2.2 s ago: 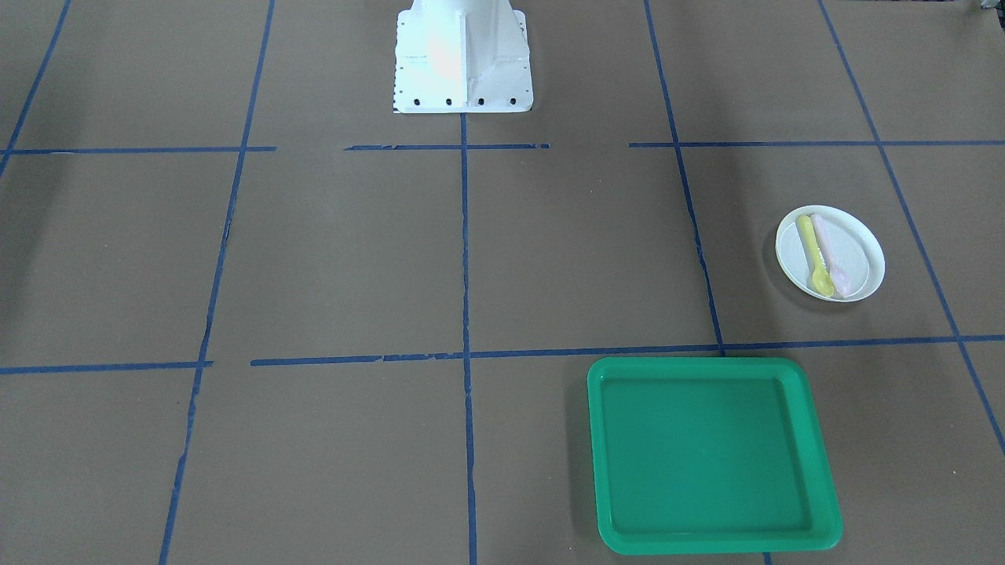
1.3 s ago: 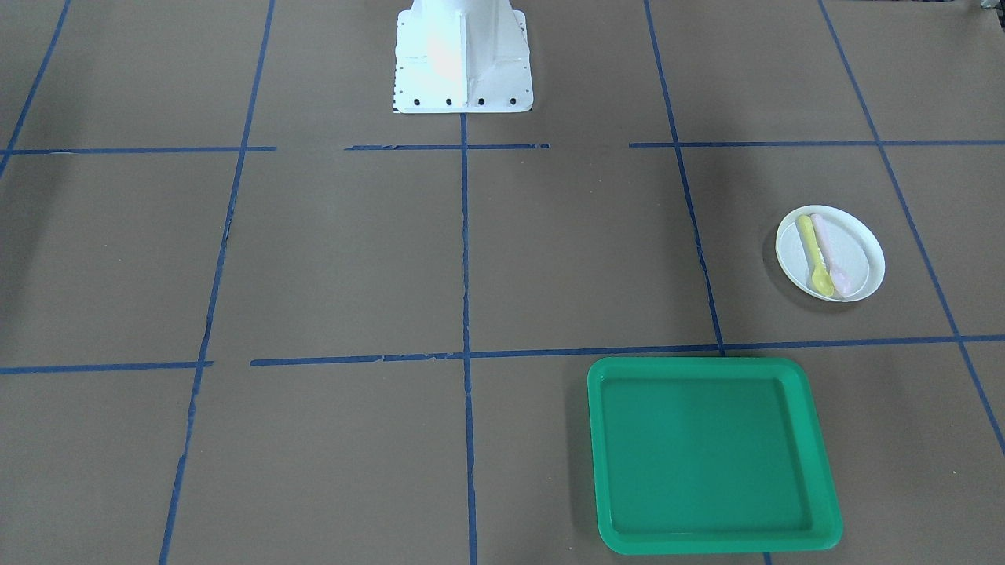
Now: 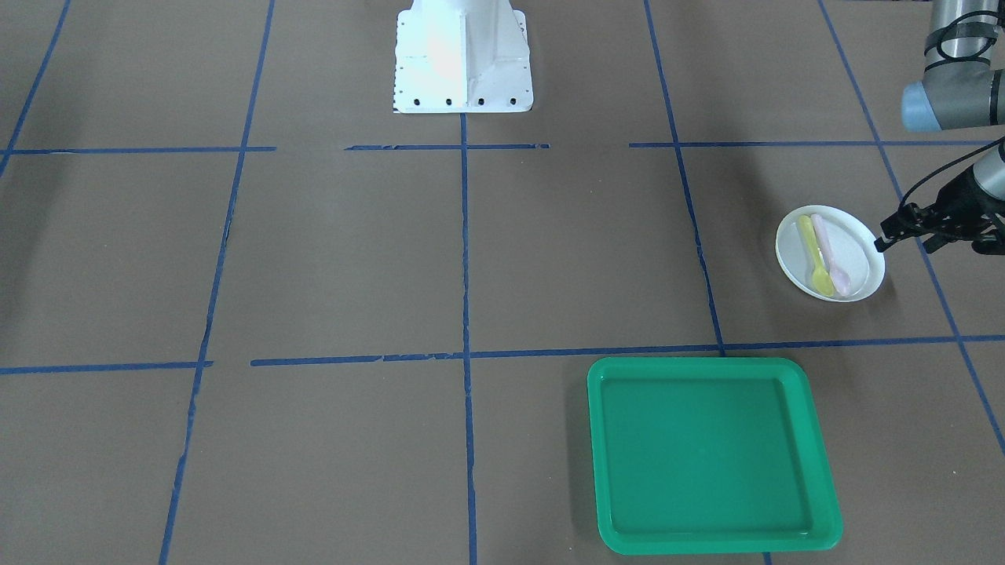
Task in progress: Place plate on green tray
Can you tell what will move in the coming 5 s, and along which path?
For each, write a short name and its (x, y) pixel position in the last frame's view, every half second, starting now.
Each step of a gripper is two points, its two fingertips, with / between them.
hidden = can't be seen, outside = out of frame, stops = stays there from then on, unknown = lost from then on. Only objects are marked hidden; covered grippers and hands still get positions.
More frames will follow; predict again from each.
white plate with two spoons: (829, 253) (829, 253) (829, 252) (823, 242) (816, 232) (801, 247) (756, 333) (732, 388) (721, 420) (711, 450) (711, 450)
robot's left gripper: (923, 250)/(878, 248) (898, 251)/(855, 249) (882, 254)/(857, 252) (865, 247)/(864, 247) (864, 224)/(863, 224) (854, 237)/(853, 237) (810, 318)/(809, 318) (780, 384)/(779, 384) (769, 411)/(768, 411) (770, 406)/(758, 414) (804, 384)/(766, 395)

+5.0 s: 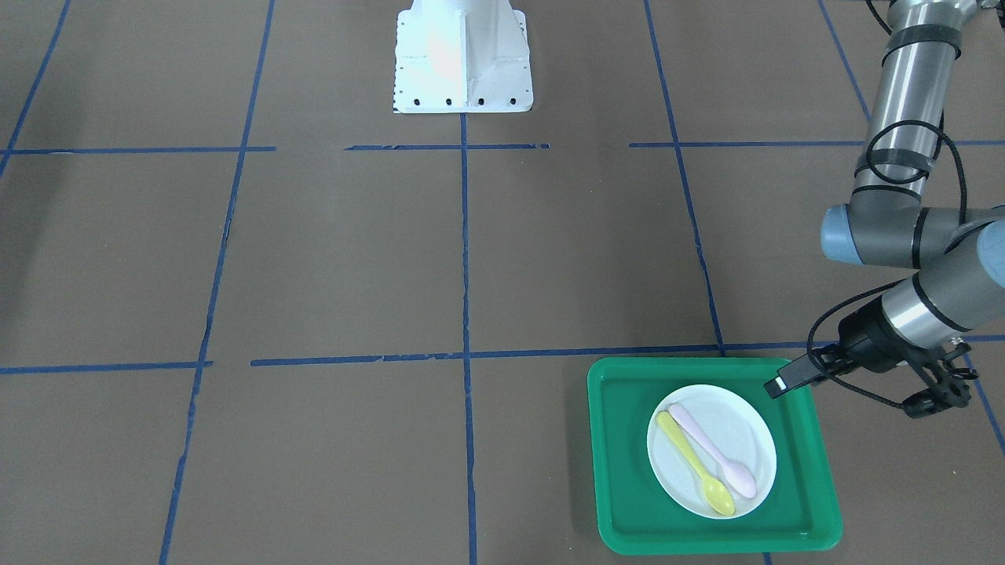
robot's left gripper: (808, 382)/(769, 393) (900, 349)/(854, 345) (968, 326)/(915, 312) outside/(981, 293) outside outside outside outside stops

